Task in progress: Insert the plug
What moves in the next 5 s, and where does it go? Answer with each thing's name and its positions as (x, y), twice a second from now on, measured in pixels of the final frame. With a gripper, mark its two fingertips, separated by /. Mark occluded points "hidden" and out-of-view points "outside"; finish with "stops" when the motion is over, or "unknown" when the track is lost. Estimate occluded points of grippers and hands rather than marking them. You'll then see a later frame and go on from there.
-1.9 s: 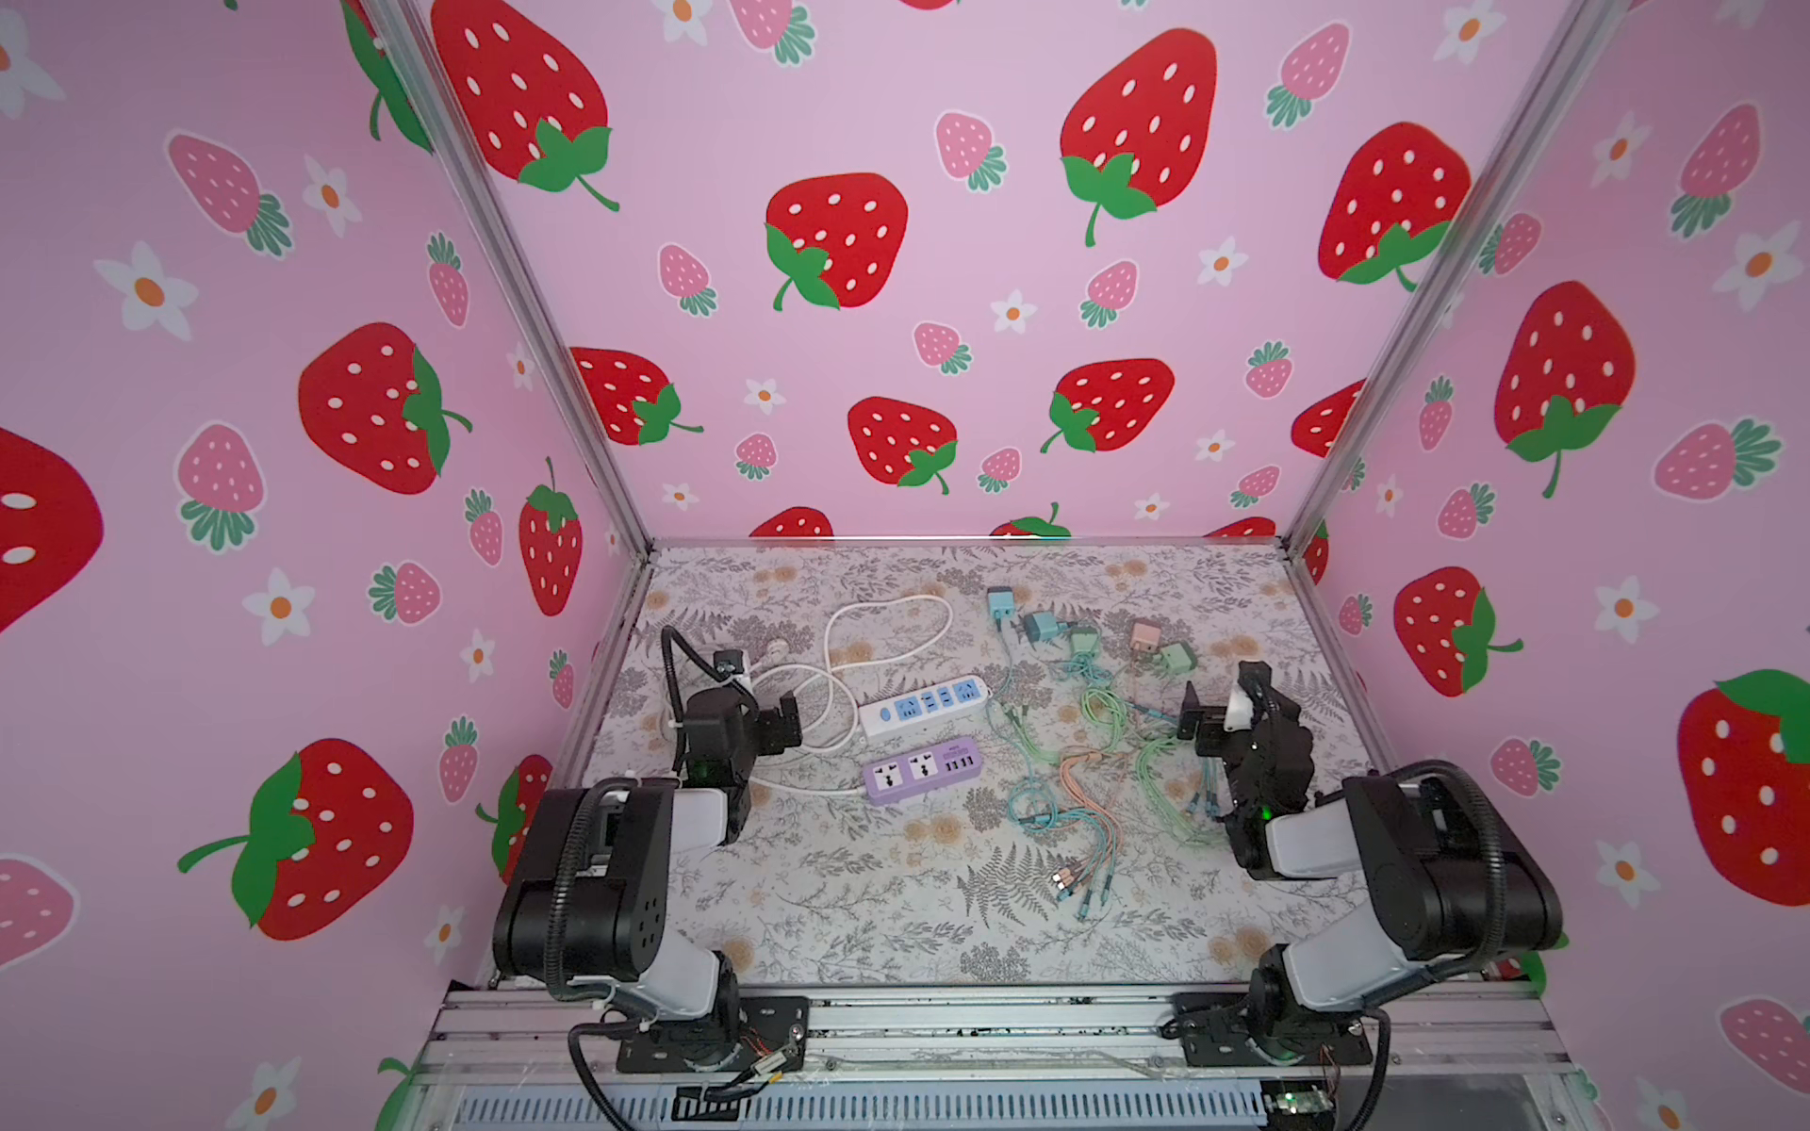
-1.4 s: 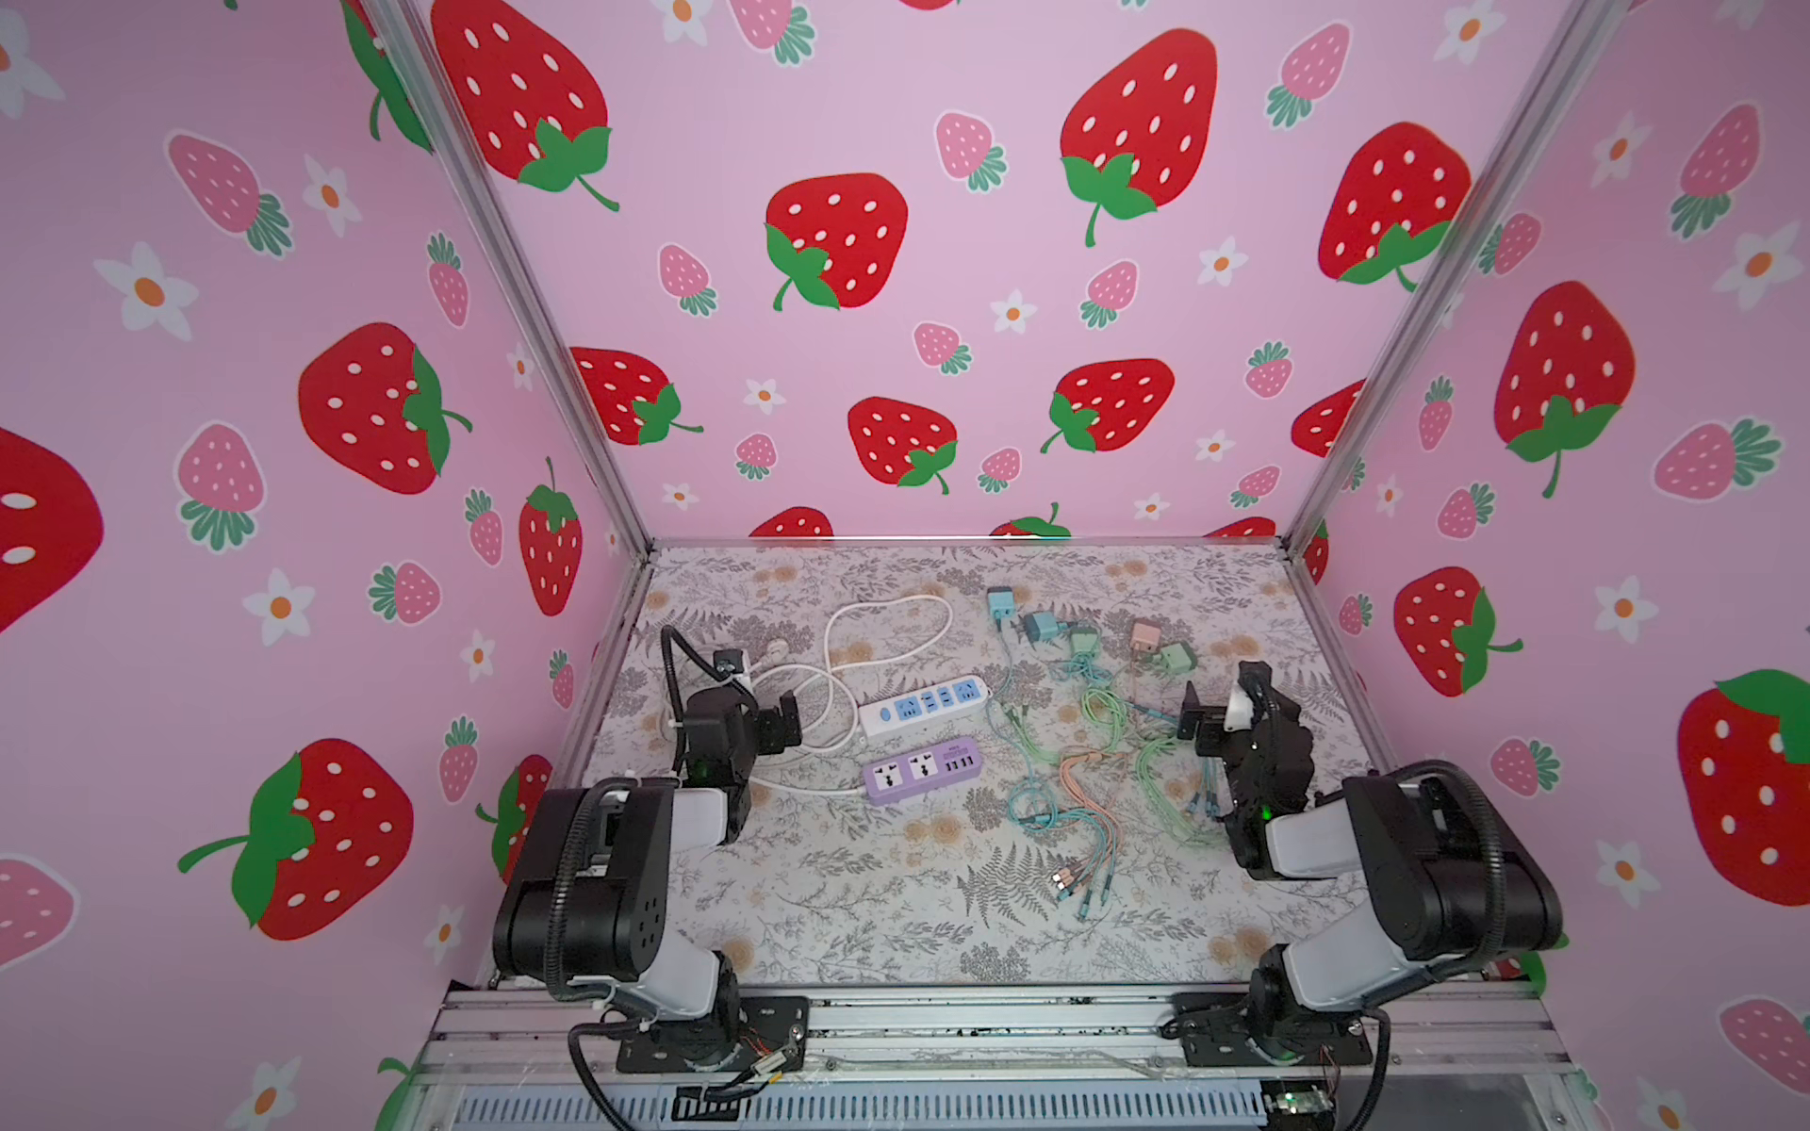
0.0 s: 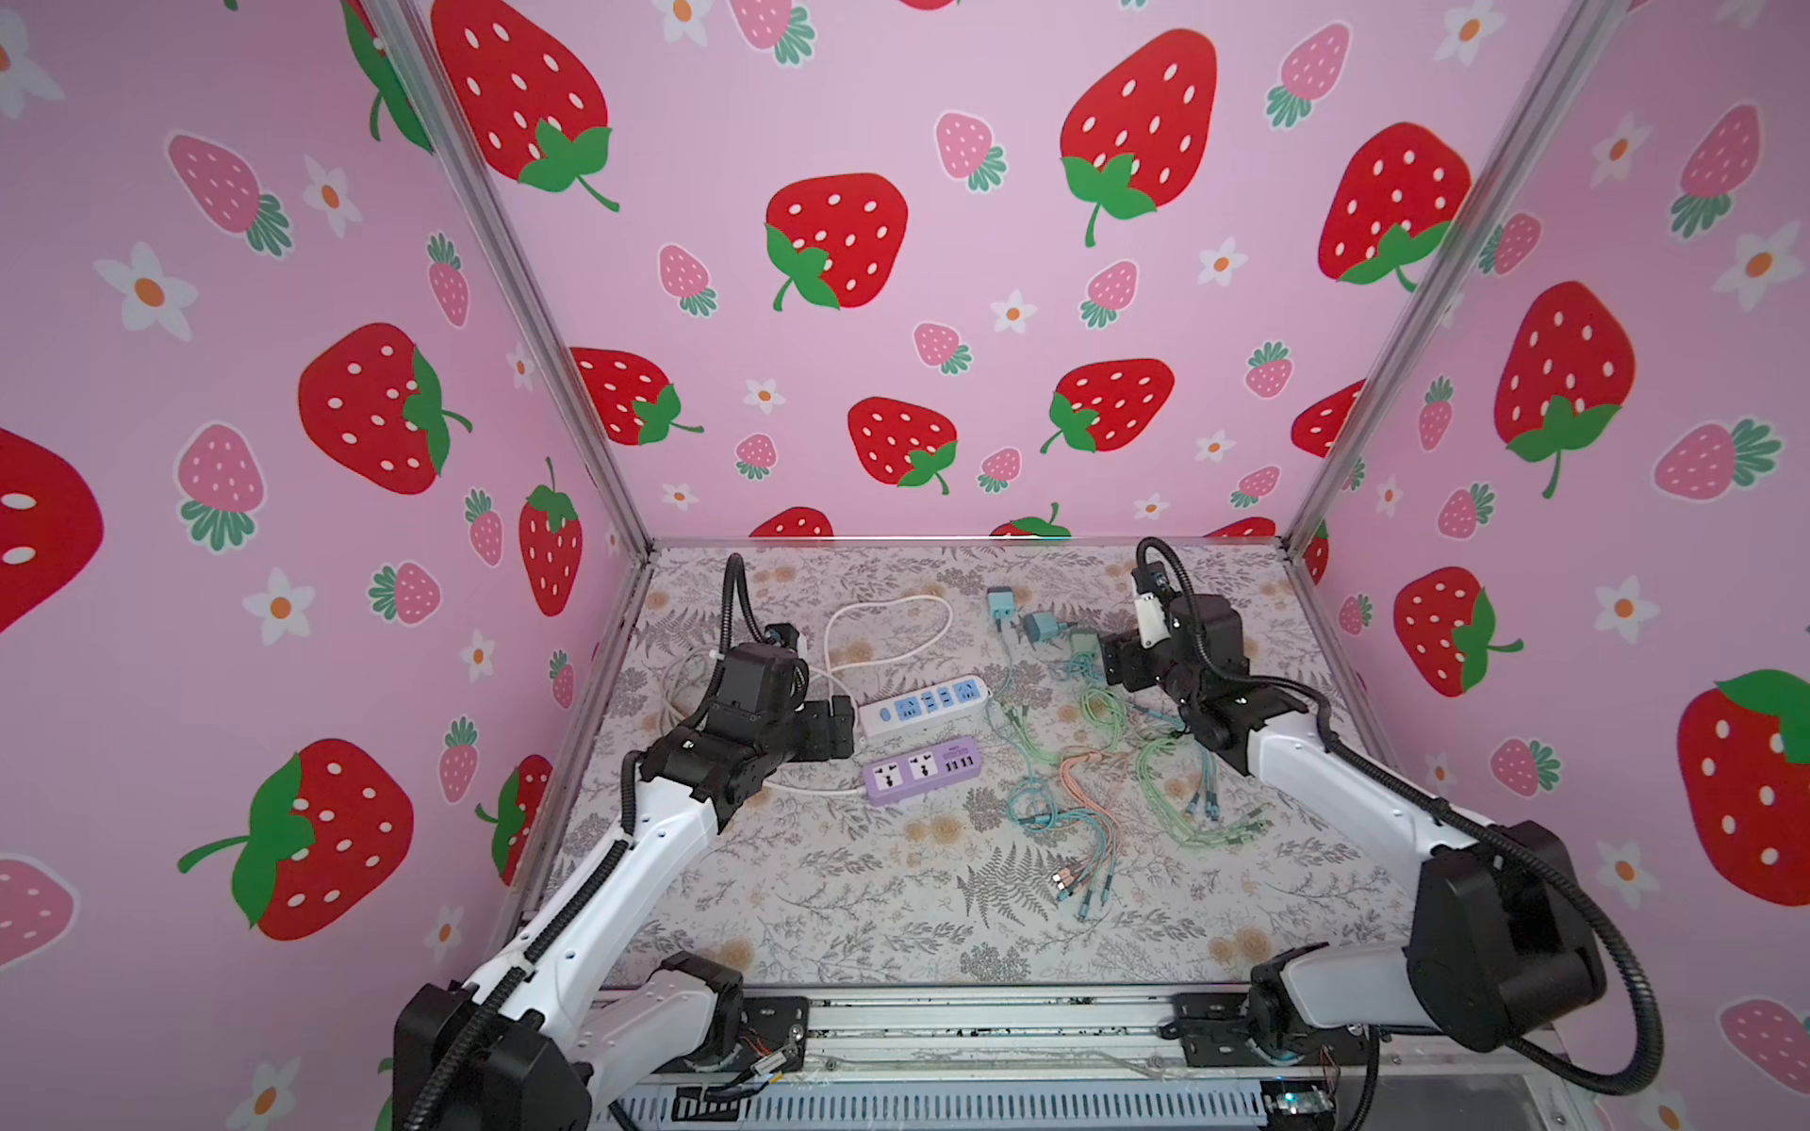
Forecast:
left gripper: (846, 698)/(846, 715) (853, 724)/(853, 741) (847, 743)/(850, 760) (846, 749)/(849, 766) (846, 753)/(846, 770) (846, 755)/(846, 772) (848, 754)/(848, 770) (860, 751)/(860, 764) (888, 748)/(887, 758) (975, 720)/(972, 729) (1075, 644)/(1074, 653)
right gripper: (1103, 639)/(1142, 633) (1091, 634)/(1128, 629) (1127, 622)/(1162, 619) (1126, 619)/(1160, 621) (1121, 632)/(1156, 634) (1123, 636)/(1154, 638) (1129, 617)/(1157, 619) (1140, 557)/(1165, 556) (1139, 533)/(1165, 529) (1137, 528)/(1164, 523) (1138, 543)/(1170, 539)

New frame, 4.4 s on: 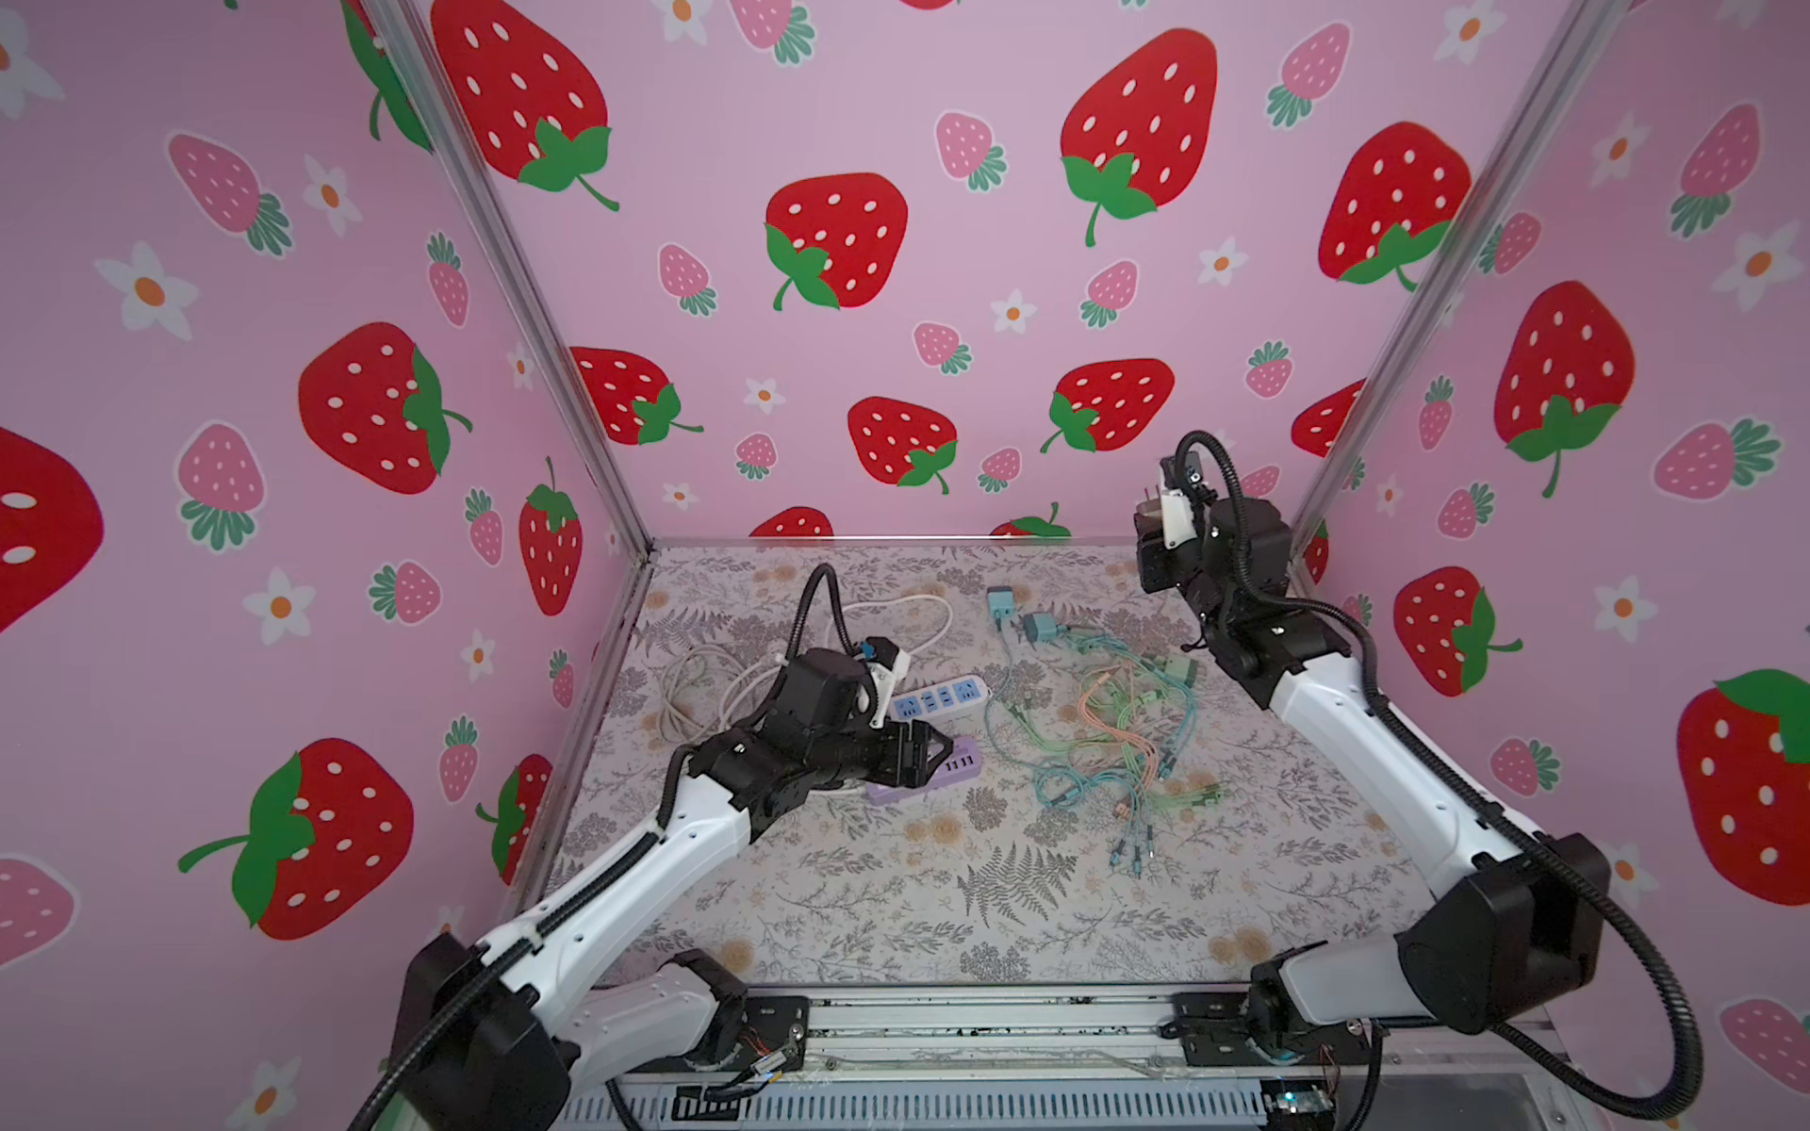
pink charger plug: (1148, 520) (1157, 540) (1151, 565) (1148, 571) (1145, 574) (1151, 576) (1166, 573) (1185, 568) (1168, 580) (1166, 582) (1195, 571)
left gripper: (953, 741)/(950, 749) (1063, 639)/(1060, 647) (1123, 662)/(1126, 676) (1131, 647)/(1137, 662) (1134, 650)/(1140, 662) (1130, 654)/(1134, 662) (1125, 653)/(1126, 658) (1109, 662)/(1109, 667) (1117, 667)/(1112, 679) (1138, 686)/(1126, 702) (1129, 683)/(1124, 691)
right gripper: (1137, 526)/(1162, 520) (1140, 537)/(1171, 534) (1131, 565)/(1165, 560) (1128, 577)/(1162, 565) (1126, 577)/(1159, 568) (1130, 579)/(1166, 570) (1147, 576)/(1182, 569) (1165, 571)/(1202, 565) (1148, 585)/(1185, 574) (1146, 588)/(1183, 576) (1177, 575)/(1212, 568)

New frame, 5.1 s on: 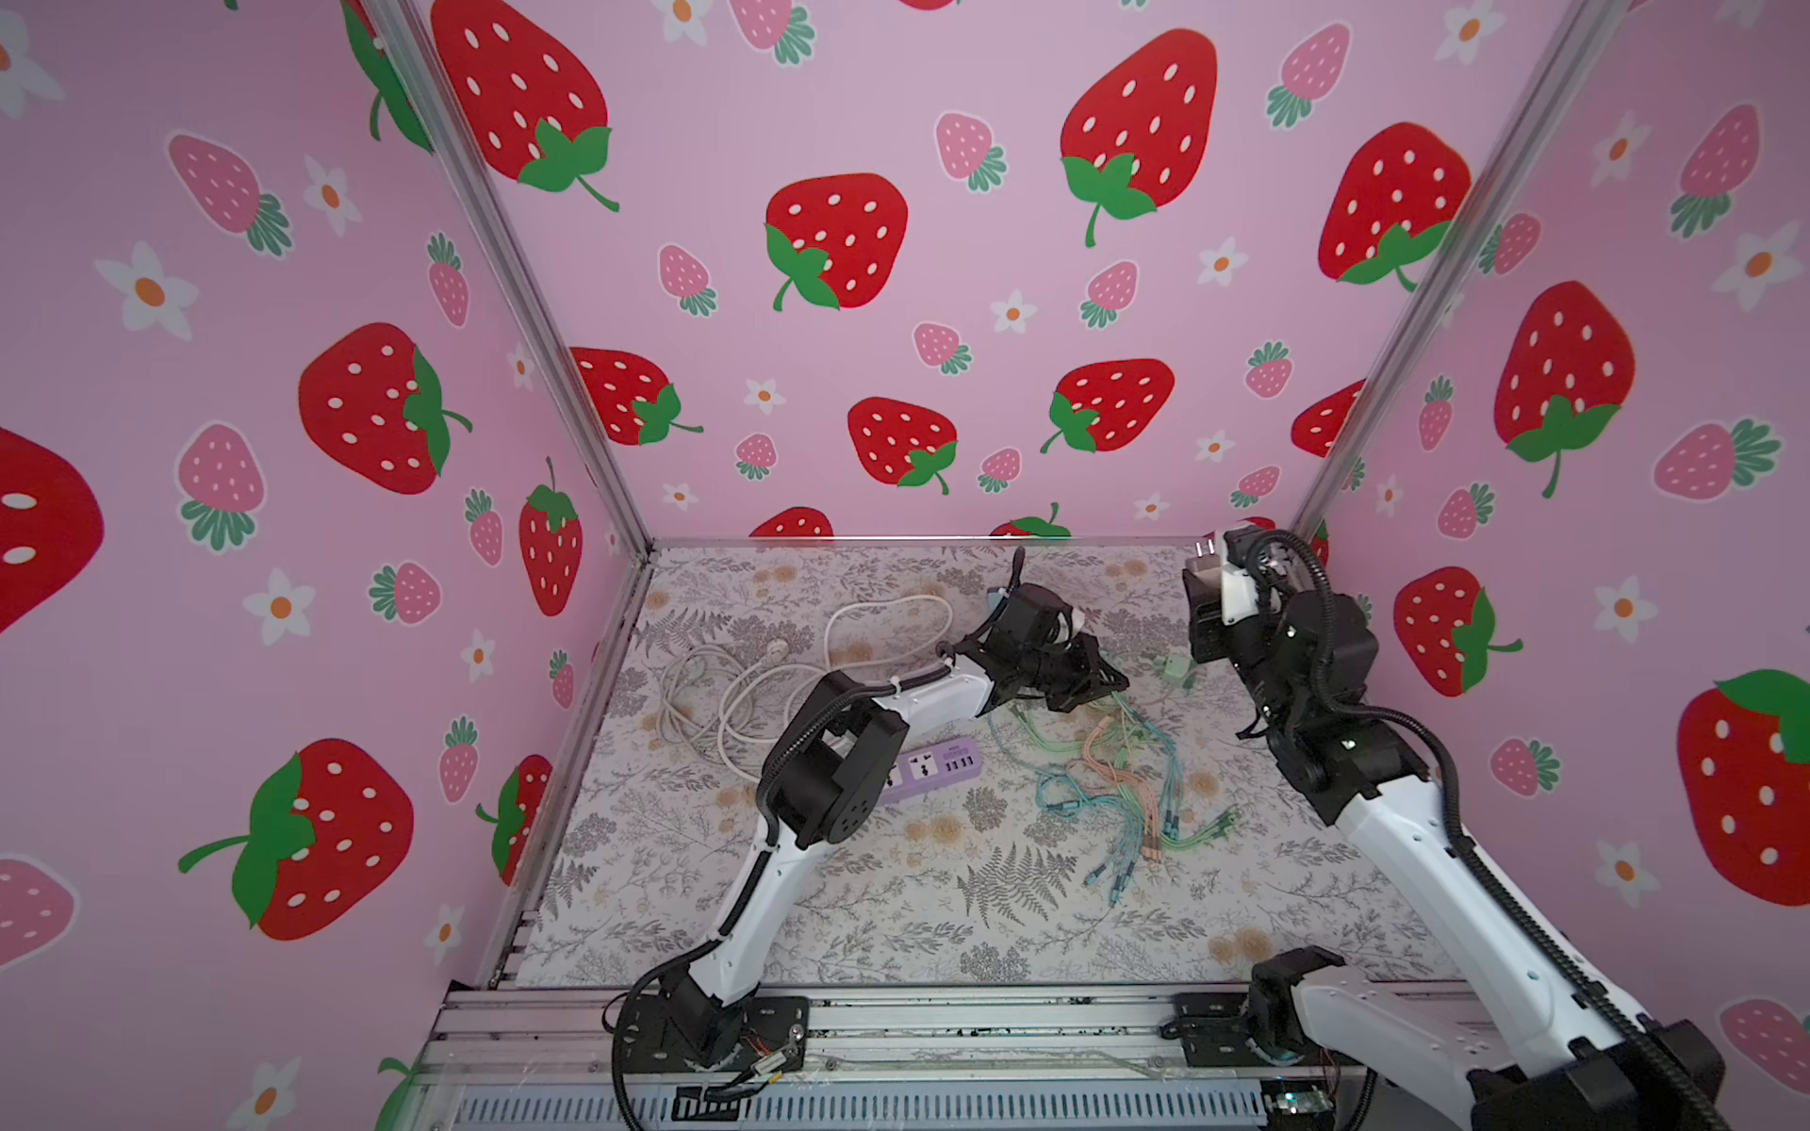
pink charger plug: (1202, 568) (1247, 534) (1326, 501) (1414, 464) (1400, 481) (1350, 535) (1257, 581) (1162, 628) (1096, 660) (1069, 674) (1055, 679)
left gripper: (1126, 681)/(1123, 687) (1142, 698)/(1140, 704) (1113, 694)/(1110, 699) (1095, 679)/(1092, 684) (1117, 634)/(1114, 642) (1118, 671)/(1110, 683) (1112, 707)/(1079, 730) (1058, 639)/(1018, 664) (1054, 661)/(1023, 680) (1051, 672)/(1028, 688) (1046, 681)/(1033, 693)
right gripper: (1185, 571)/(1219, 565) (1236, 540)/(1264, 534) (1305, 501)/(1349, 500) (1380, 455)/(1445, 461) (1361, 473)/(1438, 474) (1314, 533)/(1387, 524) (1226, 585)/(1283, 572) (1137, 642)/(1179, 619) (1075, 677)/(1111, 650) (1044, 692)/(1077, 663) (1032, 701)/(1061, 668)

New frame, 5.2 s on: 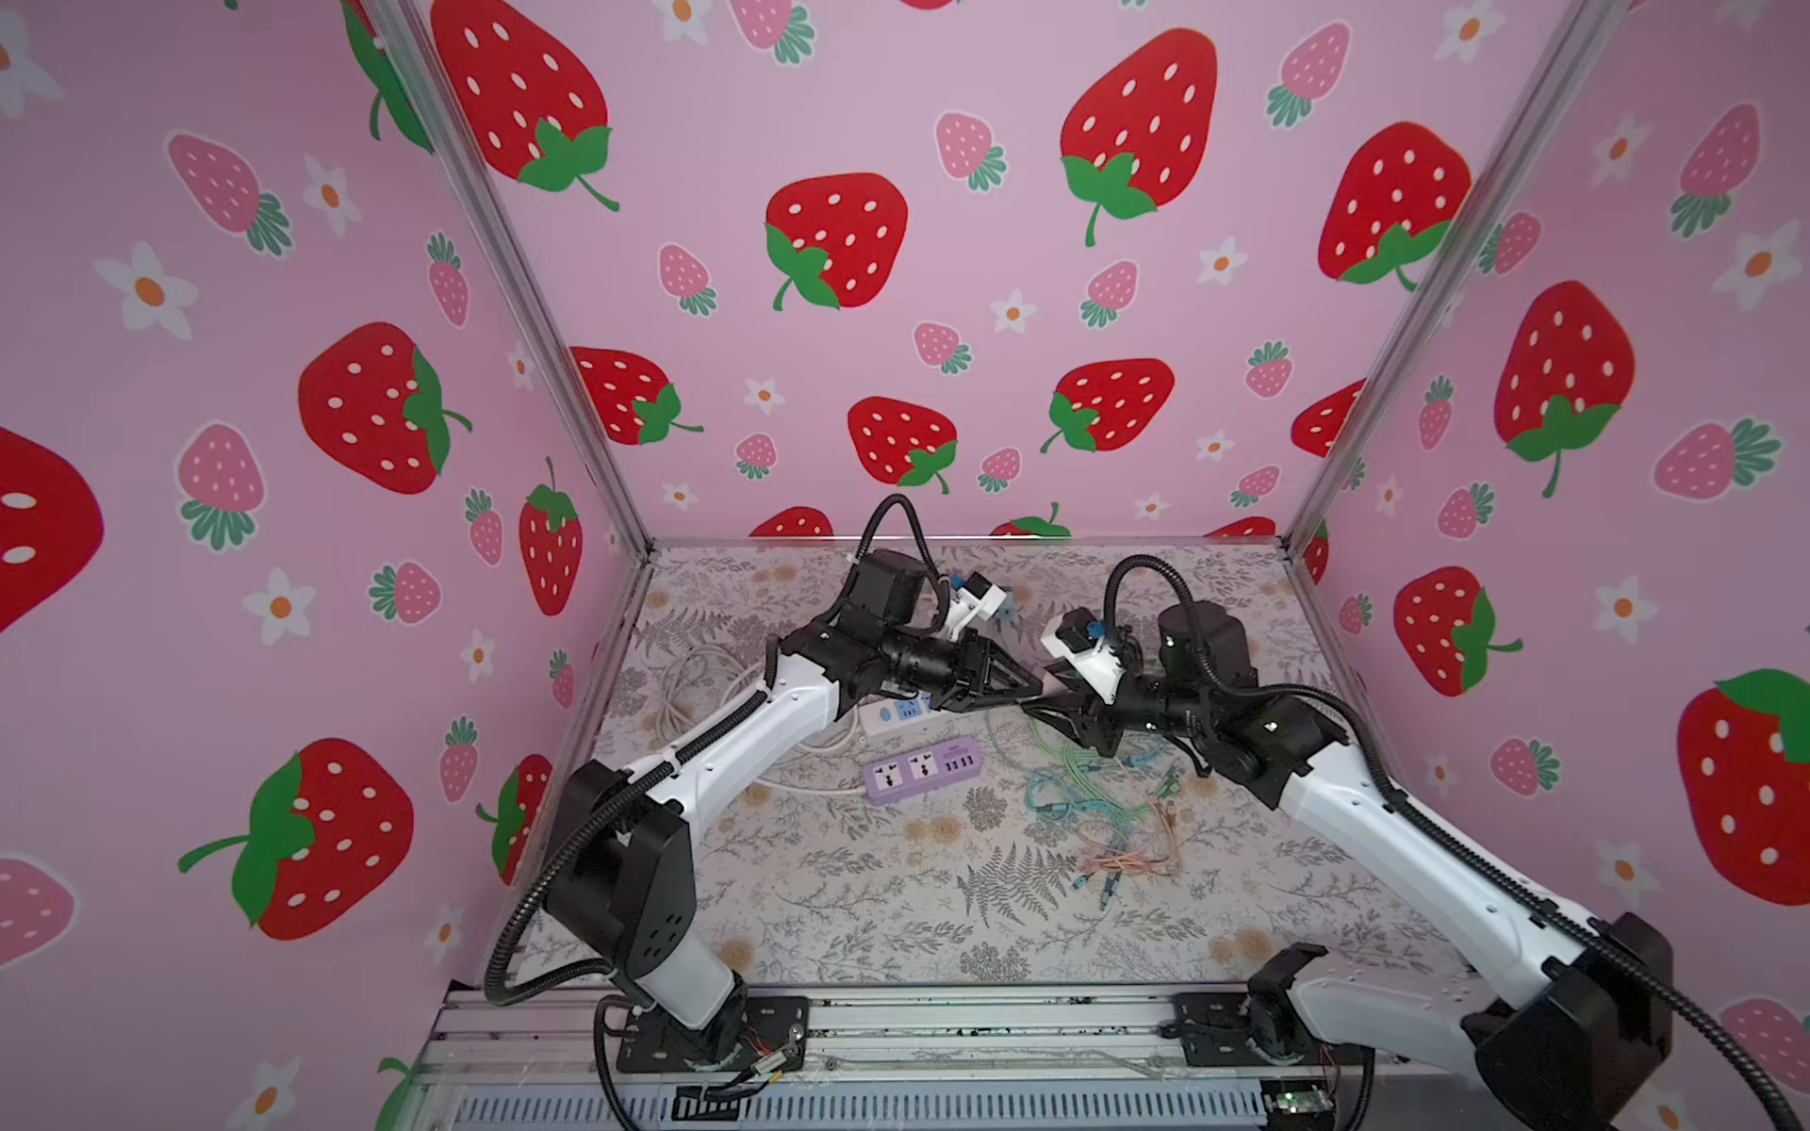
pink charger plug: (1049, 681) (1051, 672) (1054, 656) (1063, 646) (1068, 644) (1069, 637) (1061, 626) (1035, 571) (985, 498) (944, 510) (918, 564)
left gripper: (1044, 684)/(1035, 696) (1045, 671)/(1037, 683) (1047, 651)/(1039, 663) (1054, 646)/(1046, 657) (1060, 649)/(1051, 658) (1057, 653)/(1049, 662) (1041, 659)/(1033, 670) (968, 677)/(953, 702) (892, 714)/(872, 748) (871, 735)/(855, 765) (864, 741)/(850, 769)
right gripper: (1027, 704)/(1055, 670) (1036, 711)/(1066, 674) (1050, 712)/(1076, 687) (1055, 691)/(1075, 673) (1062, 671)/(1077, 659) (1064, 653)/(1076, 644) (1060, 637)/(1073, 628) (1037, 581)/(1054, 564) (985, 508)/(1005, 488) (942, 517)/(962, 499) (913, 571)/(932, 554)

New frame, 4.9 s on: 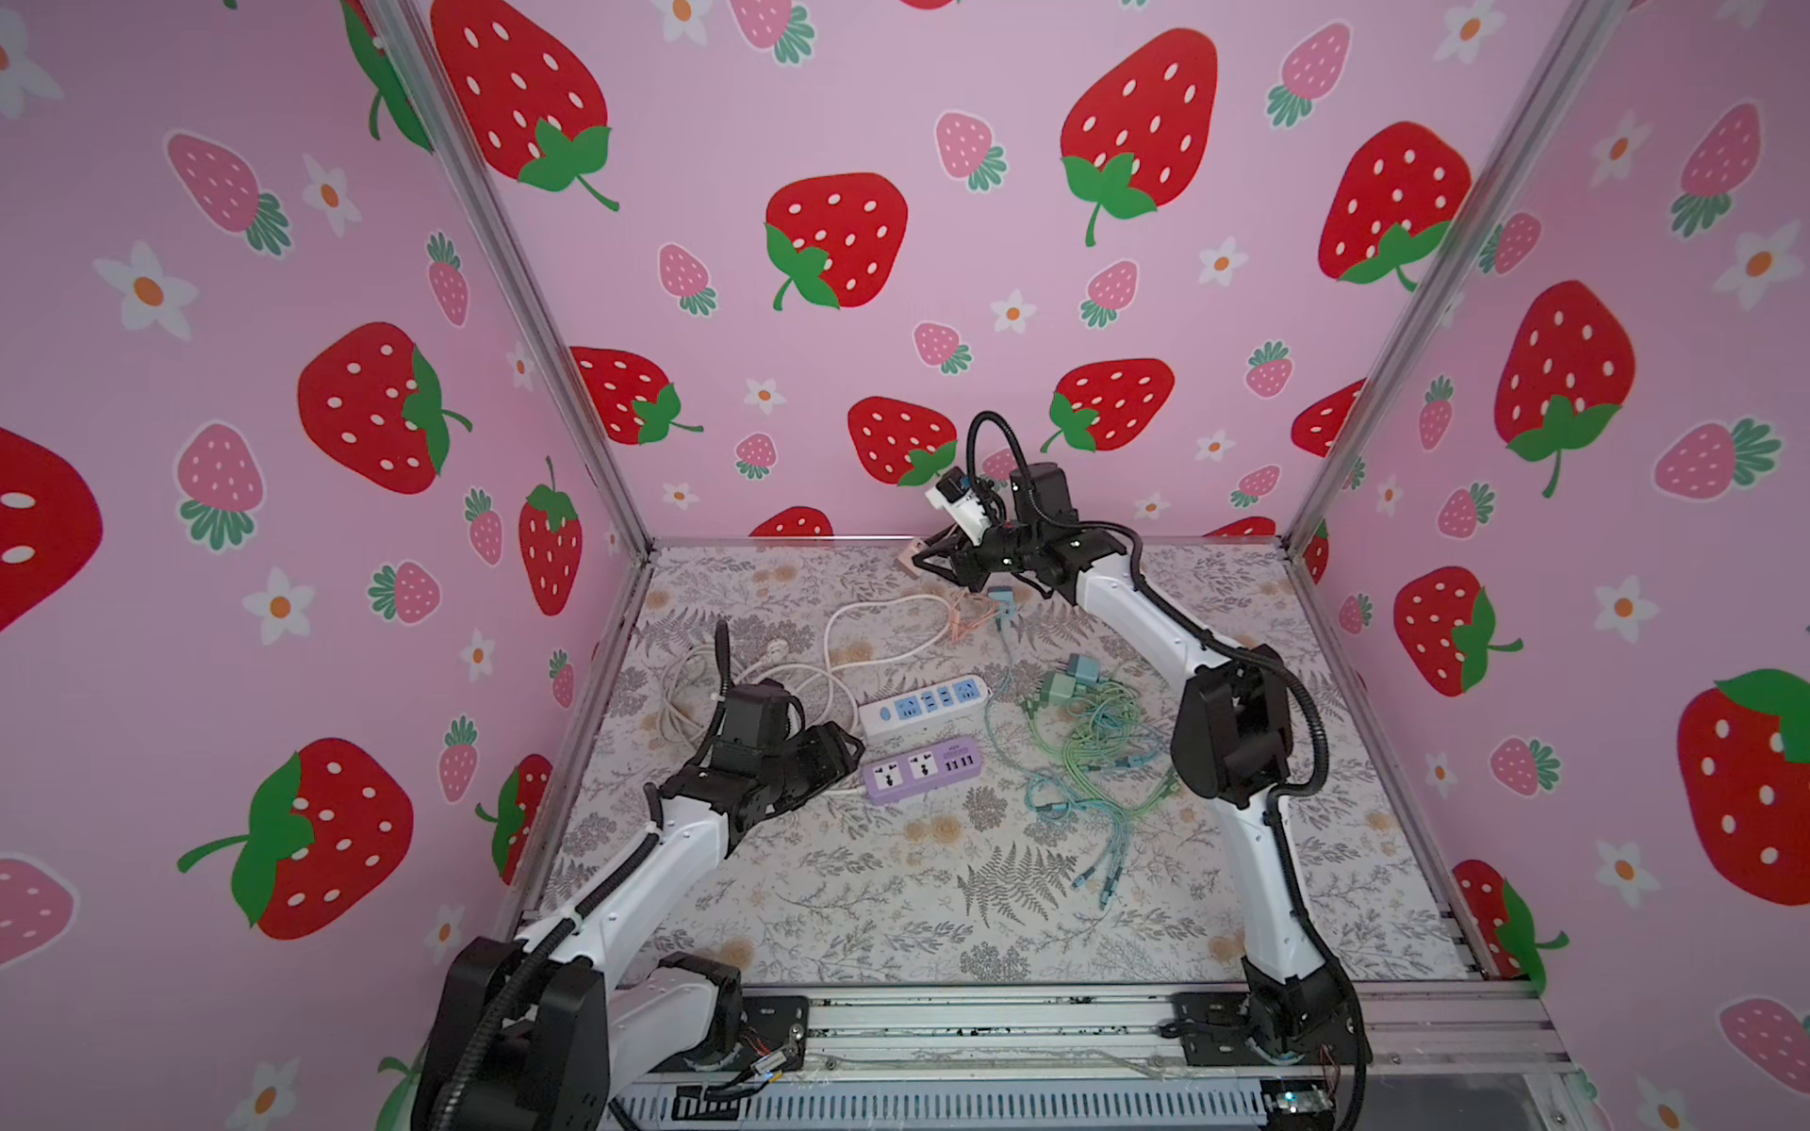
pink charger plug: (919, 557) (914, 614) (916, 656) (912, 672) (908, 687) stops
left gripper: (863, 744)/(849, 772) (874, 724)/(860, 746) (874, 724)/(863, 738) (875, 724)/(864, 737) (877, 724)/(865, 735) (874, 721)/(863, 732) (871, 718)/(862, 729) (868, 715)/(859, 726) (864, 706)/(853, 720) (848, 690)/(837, 710) (843, 689)/(834, 713)
right gripper: (914, 563)/(933, 546) (908, 628)/(925, 605) (916, 667)/(928, 647) (912, 683)/(922, 664) (908, 698)/(916, 679) (906, 699)/(914, 680) (904, 700)/(912, 681) (902, 701)/(911, 681) (902, 704)/(911, 681) (908, 710)/(914, 676) (918, 717)/(924, 676)

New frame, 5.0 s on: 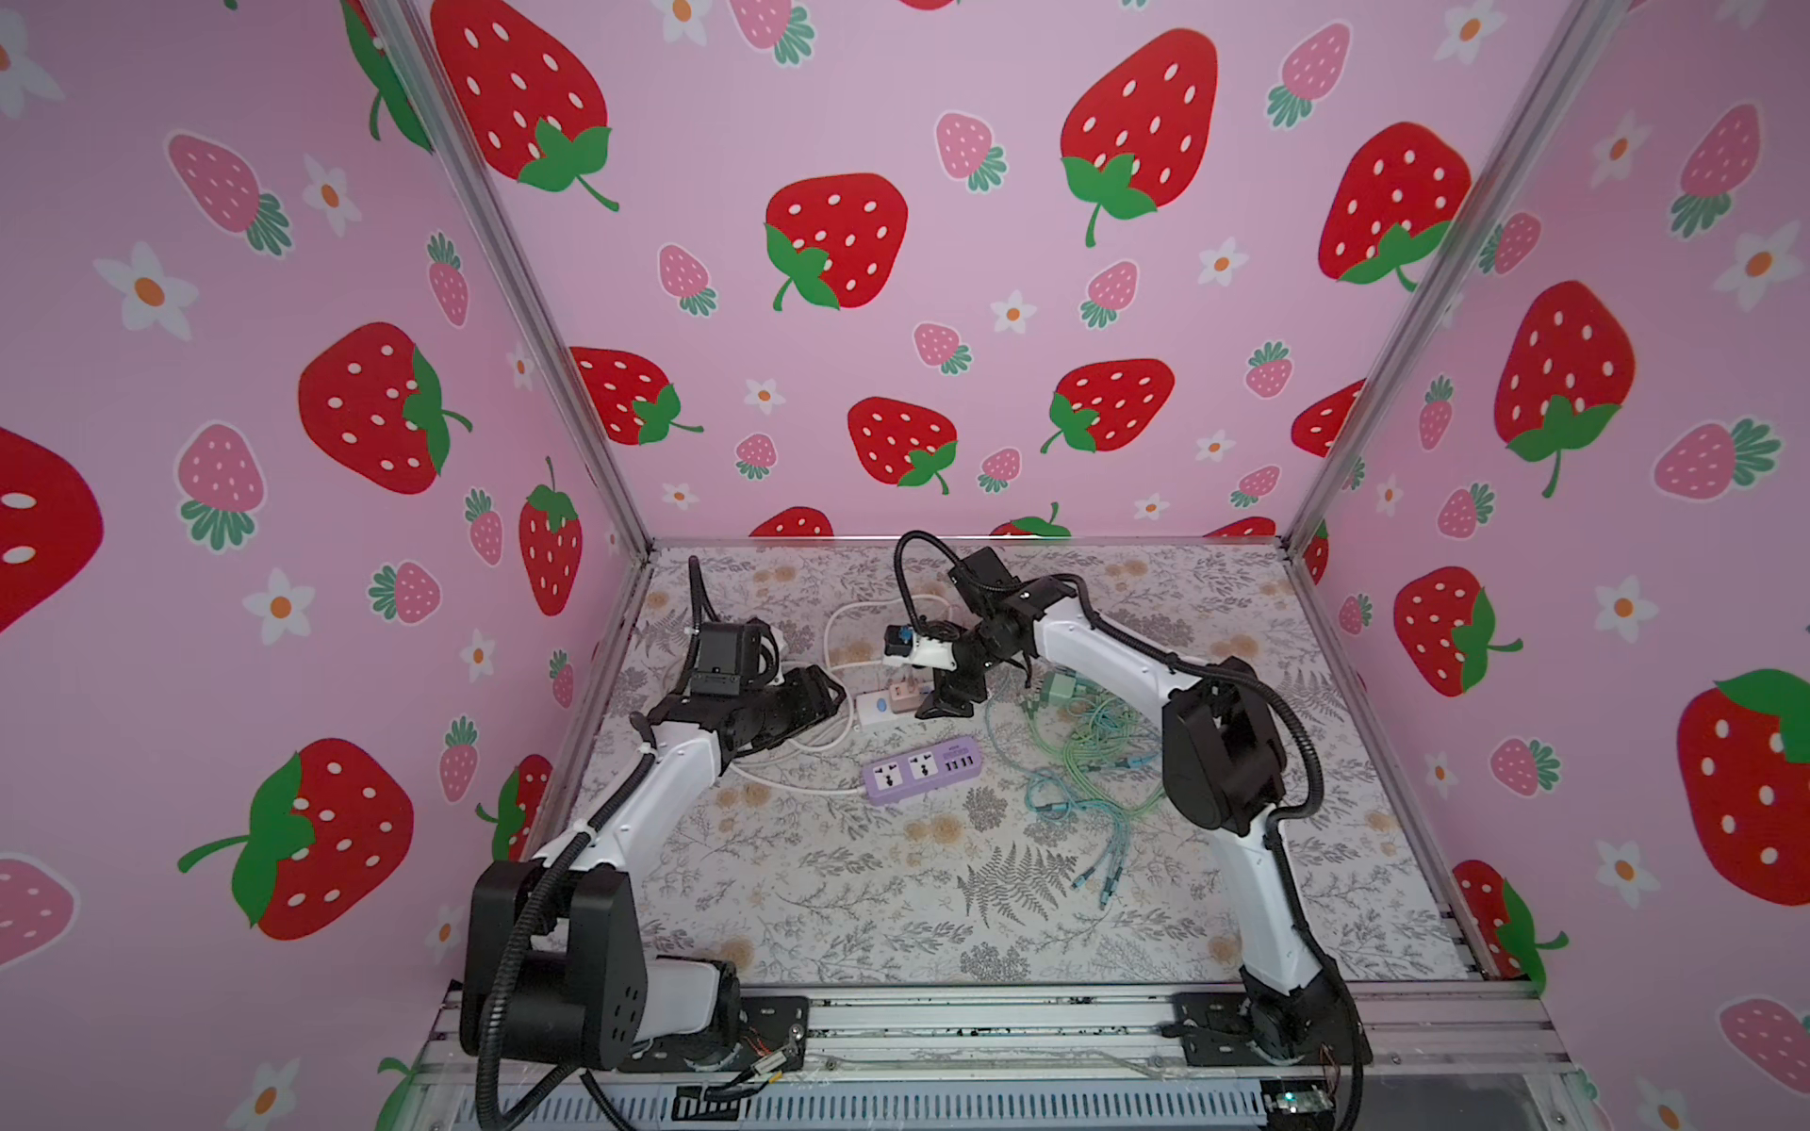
teal charger plug: hidden hidden hidden hidden hidden hidden hidden hidden hidden (1087, 624) (1091, 553)
left gripper: (843, 690)/(834, 713) (841, 685)/(830, 716) (841, 684)/(829, 718) (843, 684)/(829, 718) (836, 696)/(822, 732) (832, 710)/(817, 746) (832, 712)/(817, 749) (832, 713)/(817, 749) (832, 712)/(818, 748) (835, 708)/(821, 745) (845, 699)/(828, 736)
right gripper: (916, 715)/(922, 676) (947, 727)/(958, 681) (991, 704)/(1011, 684) (1046, 656)/(1076, 684) (1054, 651)/(1085, 680) (1066, 659)/(1095, 687) (1066, 671)/(1097, 697) (1067, 674)/(1095, 695) (1071, 660)/(1093, 671) (1075, 630)/(1098, 621) (1080, 567)/(1105, 548)

